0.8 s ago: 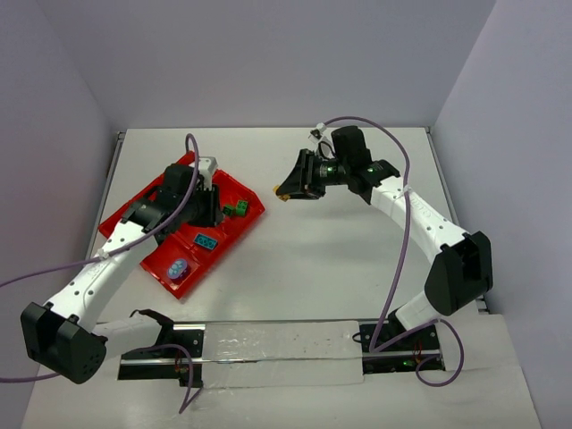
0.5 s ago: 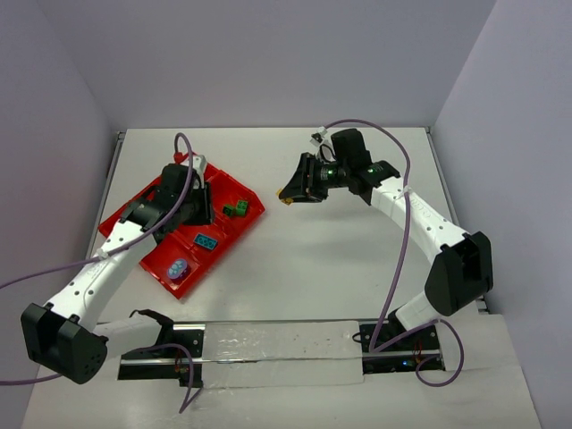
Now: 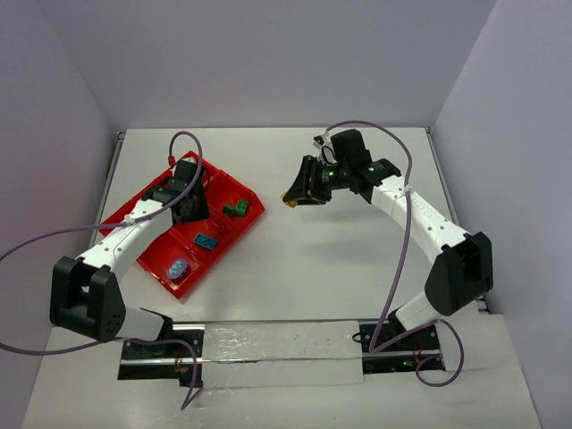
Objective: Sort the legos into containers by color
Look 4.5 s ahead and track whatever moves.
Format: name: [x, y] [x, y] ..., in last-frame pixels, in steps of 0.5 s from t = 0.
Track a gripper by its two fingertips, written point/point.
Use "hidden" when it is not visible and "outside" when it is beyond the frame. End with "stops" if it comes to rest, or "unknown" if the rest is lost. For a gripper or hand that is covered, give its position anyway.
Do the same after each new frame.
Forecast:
yellow lego brick: [290, 199] [275, 193] [222, 201] [184, 189] [158, 192] [152, 194] [154, 196] [170, 201] [178, 204] [180, 205]
robot's left gripper: [193, 218]/[204, 215] [184, 221]/[211, 215] [122, 172]/[152, 154] [108, 173]/[138, 151] [101, 173]/[132, 150] [102, 179]/[134, 156] [103, 181]/[134, 159] [103, 182]/[135, 159] [101, 182]/[133, 161] [116, 180]/[147, 161]
robot's right gripper: [285, 199]/[293, 202] [279, 190]/[288, 193] [215, 199]/[225, 198] [178, 193]/[188, 192] [155, 191]/[163, 190] [145, 201]/[154, 200] [150, 198]/[159, 197] [149, 193]/[167, 192] [197, 152]/[225, 150] [299, 177]/[329, 180]

